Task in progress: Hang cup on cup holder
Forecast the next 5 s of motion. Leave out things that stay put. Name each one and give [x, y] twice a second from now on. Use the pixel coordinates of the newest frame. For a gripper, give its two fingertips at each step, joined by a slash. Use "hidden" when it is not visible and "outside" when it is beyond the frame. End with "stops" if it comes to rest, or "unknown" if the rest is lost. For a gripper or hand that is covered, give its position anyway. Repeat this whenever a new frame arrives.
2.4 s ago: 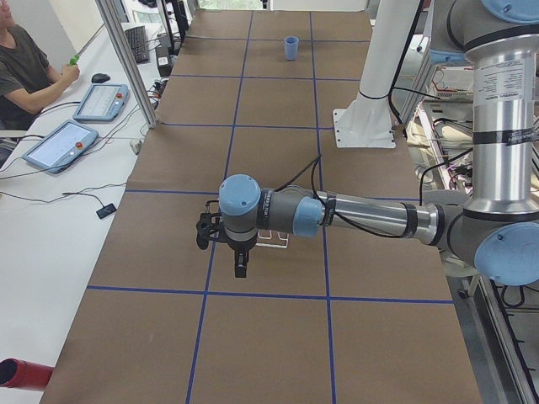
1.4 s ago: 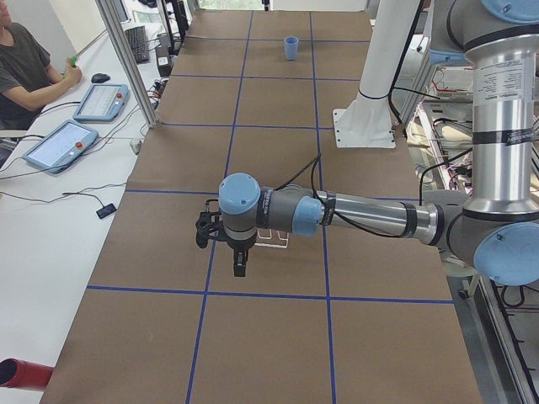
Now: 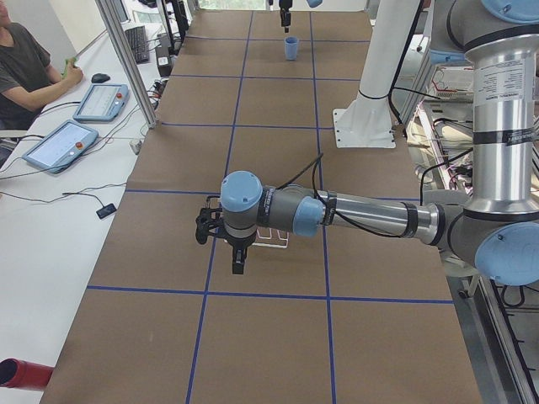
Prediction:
light blue cup: [291, 48] [291, 48] [291, 48] [291, 48] [289, 46] [286, 43] [278, 40] [273, 42] [271, 50] stops
robot's left gripper: [239, 268]/[243, 239] [239, 268]/[243, 239] [239, 267]/[243, 238] [239, 266]/[243, 236] [239, 266]/[243, 237] [239, 265]/[243, 236] [231, 252]/[235, 224] [225, 205]/[229, 178] [232, 161]/[234, 135] [238, 138]/[242, 114] [250, 117]/[250, 92]
robot's right gripper: [286, 31]/[283, 26] [290, 36]/[286, 30] [290, 39]/[286, 32] [292, 42]/[288, 36] [290, 43]/[288, 41] [285, 36]/[285, 36] [281, 33]/[281, 33] [269, 35]/[269, 35] [269, 44]/[270, 44] [275, 55]/[275, 55] [278, 56]/[279, 57]

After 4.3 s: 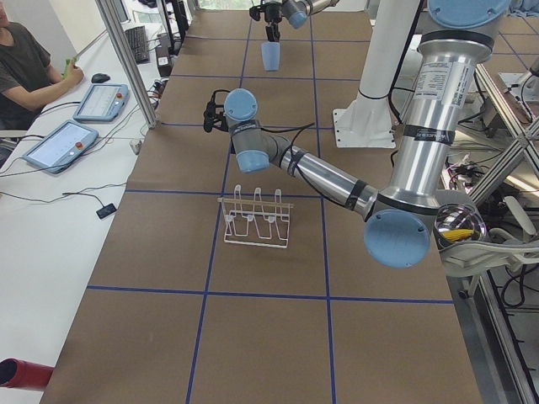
light blue cup: [270, 56] [273, 54] [275, 52] [277, 49] [277, 46] [278, 42] [279, 39] stops
robot's left gripper: [236, 147]/[240, 123] [246, 123]/[248, 99] [256, 107]/[254, 82] [268, 92]/[262, 68] [274, 85]/[268, 60] [276, 77]/[268, 53] [275, 71]/[264, 49] [280, 67]/[267, 47] [284, 62]/[271, 43] [287, 59]/[274, 41] [287, 58]/[274, 40]
robot's right gripper: [273, 52]/[273, 52] [277, 57]/[278, 57] [279, 54]/[279, 54] [279, 48]/[280, 49] [278, 45]/[279, 45] [281, 44]/[281, 45] stops

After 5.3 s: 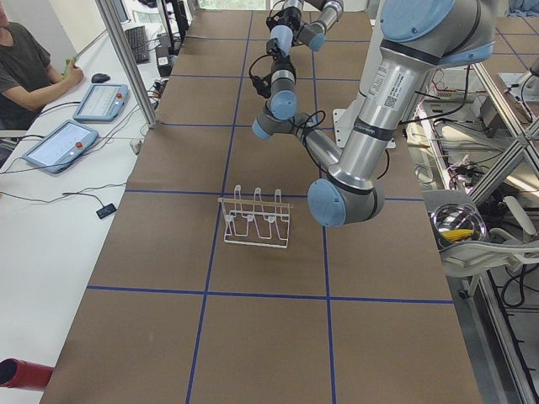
light blue cup: [281, 38] [282, 37] [270, 54] [247, 83] [227, 111] [213, 134] [199, 157] [215, 160] [228, 164] [230, 171] [232, 178]
robot's left gripper: [287, 57]/[275, 40] [287, 54]/[276, 40] [279, 55]/[270, 40] [253, 88]/[247, 70] [229, 129]/[227, 108] [218, 143]/[218, 122] [200, 165]/[204, 145] [207, 173]/[211, 156] [228, 167]/[231, 152] [232, 175]/[235, 161] [231, 182]/[234, 168]
robot's right gripper: [284, 46]/[285, 47] [283, 45]/[286, 50] [273, 31]/[283, 50] [260, 27]/[266, 43] [249, 24]/[251, 33] [247, 22]/[247, 25] [248, 21]/[247, 20] [249, 19]/[247, 14] [256, 16]/[253, 10] [261, 13]/[257, 7] [262, 14]/[259, 8]

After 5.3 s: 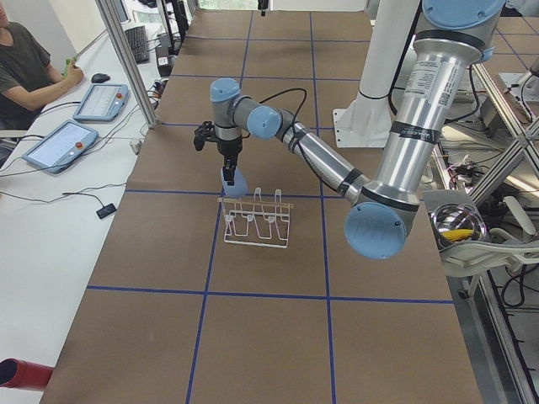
light blue cup: [233, 182] [234, 186] [237, 189] [239, 191] [240, 193] [241, 195] hidden hidden hidden hidden hidden
robot's left gripper: [231, 185]/[234, 171] [229, 191]/[232, 177] [233, 192]/[236, 178] [234, 194]/[238, 178] [231, 190]/[237, 171] [217, 222]/[228, 200] [234, 271]/[242, 243] [236, 277]/[244, 248] [236, 278]/[243, 248] [239, 281]/[245, 250] [238, 274]/[246, 244]
robot's right gripper: [263, 15]/[260, 9] [263, 15]/[260, 9] [263, 15]/[260, 9] [263, 15]/[260, 9] [262, 15]/[259, 9] [261, 11]/[258, 4] [260, 3]/outside [263, 3]/outside [264, 4]/outside [264, 4]/outside [269, 6]/outside

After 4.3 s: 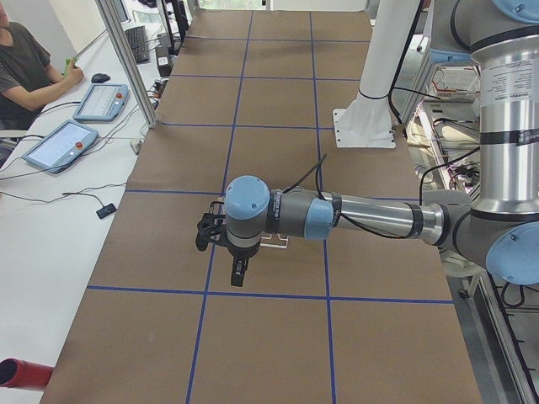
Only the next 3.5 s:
robot's left gripper: [238, 280]/[245, 250] [238, 275]/[245, 245] [239, 278]/[247, 247] [240, 289]/[246, 258] stops

